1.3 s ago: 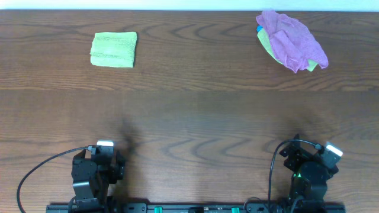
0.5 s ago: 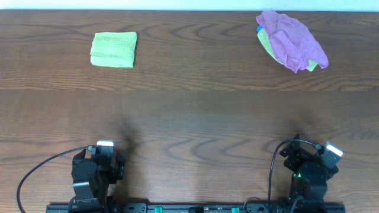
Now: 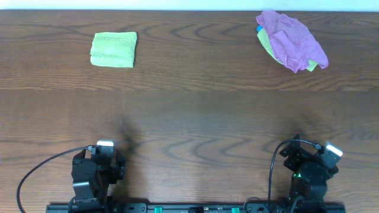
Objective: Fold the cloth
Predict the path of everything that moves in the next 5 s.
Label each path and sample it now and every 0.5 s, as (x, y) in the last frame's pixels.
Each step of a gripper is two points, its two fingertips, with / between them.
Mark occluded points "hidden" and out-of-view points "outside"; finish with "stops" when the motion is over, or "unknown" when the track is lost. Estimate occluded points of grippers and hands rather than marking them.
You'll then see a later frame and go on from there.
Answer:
purple cloth with white tag: (297, 42) (297, 42) (297, 42) (297, 42) (297, 42) (297, 42) (297, 42) (296, 43) (299, 36) (269, 36) (266, 60)
robot's right gripper: (297, 136)/(325, 153) (297, 136)/(325, 153) (286, 107)/(317, 114) (272, 55)/(303, 59) (292, 43)/(321, 50) (279, 64)/(304, 71) (277, 41)/(300, 45) (286, 46)/(295, 47) (301, 34)/(301, 34) (268, 29)/(268, 29) (229, 66)/(229, 66)

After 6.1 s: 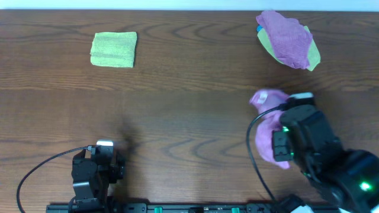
purple cloth with white tag: (275, 127) (248, 120) (222, 113) (216, 111) (215, 111) (215, 102) (203, 96) (182, 93) (178, 93) stops
robot's right gripper: (280, 129)/(280, 129) (220, 107)/(250, 96) (240, 121)/(272, 111) (226, 133)/(247, 128) (217, 131)/(235, 126) (220, 124)/(220, 124) (198, 54)/(198, 54) (213, 94)/(243, 88) (209, 104)/(224, 100) (206, 113)/(206, 113) (200, 113)/(200, 113)

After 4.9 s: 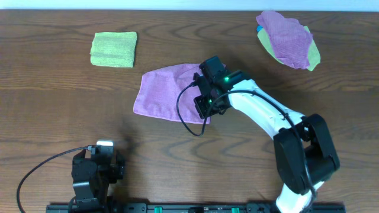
purple cloth with white tag: (178, 93) (178, 93) (187, 103) (189, 105) (190, 106) (191, 106) stops
robot's right gripper: (200, 112)/(200, 112) (200, 116)/(200, 116) (215, 133)/(215, 133) (228, 143)/(228, 143) (227, 128)/(227, 128) (216, 110)/(216, 110) (221, 130)/(221, 130) (215, 133)/(215, 133) (218, 129)/(218, 129) (219, 133)/(219, 133) (224, 141)/(224, 141)

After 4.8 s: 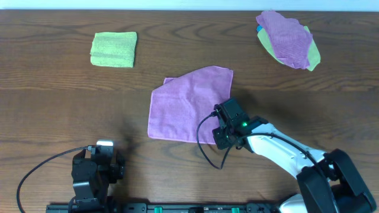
purple cloth with white tag: (192, 107) (193, 109) (195, 111) (197, 114) (198, 115) (202, 120) (205, 122) stops
robot's left gripper: (88, 149)/(117, 151) (87, 149)/(117, 151) (88, 149)/(117, 151) (88, 149)/(117, 151) (88, 149)/(117, 151) (88, 149)/(117, 151) (88, 149)/(117, 151) (88, 149)/(117, 151) (87, 149)/(117, 151) (106, 141)/(134, 149) (146, 141)/(164, 165)
robot's right gripper: (221, 137)/(221, 137) (230, 149)/(230, 149) (232, 150)/(232, 150) (226, 136)/(226, 136) (229, 144)/(229, 144) (235, 151)/(235, 151) (240, 147)/(240, 147) (213, 87)/(243, 79) (213, 81)/(243, 72) (216, 88)/(246, 77) (219, 93)/(248, 81)

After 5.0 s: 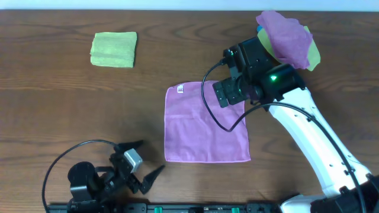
robot's left gripper: (146, 141)/(164, 165) (156, 145)/(169, 176) (164, 158)/(170, 193) (146, 132)/(164, 159) (138, 114)/(158, 133) (154, 114)/(169, 130) (167, 127)/(181, 136) (168, 139)/(181, 138) (168, 142)/(180, 134) (162, 152)/(177, 145) (160, 152)/(175, 146)
robot's right gripper: (219, 93)/(248, 81) (219, 100)/(248, 88) (217, 97)/(246, 85) (218, 92)/(248, 82) (253, 101)/(290, 93) (264, 141)/(297, 140) (240, 147)/(266, 151) (234, 154)/(260, 159) (235, 152)/(257, 157) (245, 145)/(265, 151) (239, 150)/(257, 154)

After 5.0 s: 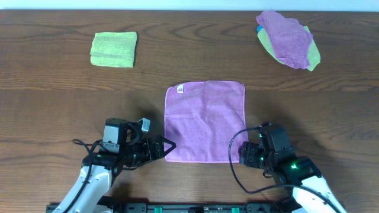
robot's left gripper: (160, 152)/(175, 146) (163, 148)/(178, 141) (166, 151)/(179, 142) (167, 153)/(180, 144) (167, 158)/(179, 148) (166, 156)/(176, 148) (165, 152)/(176, 146) (168, 149)/(176, 146) (174, 157)/(180, 153) (174, 156)/(179, 153) (175, 152)/(175, 152)
robot's right gripper: (239, 150)/(257, 154) (241, 152)/(256, 158) (238, 145)/(253, 151) (237, 146)/(249, 151) (235, 151)/(247, 156) (235, 151)/(247, 157) (235, 151)/(246, 157) (235, 151)/(246, 157) (235, 151)/(246, 157) (236, 154)/(245, 158) (240, 157)/(240, 157)

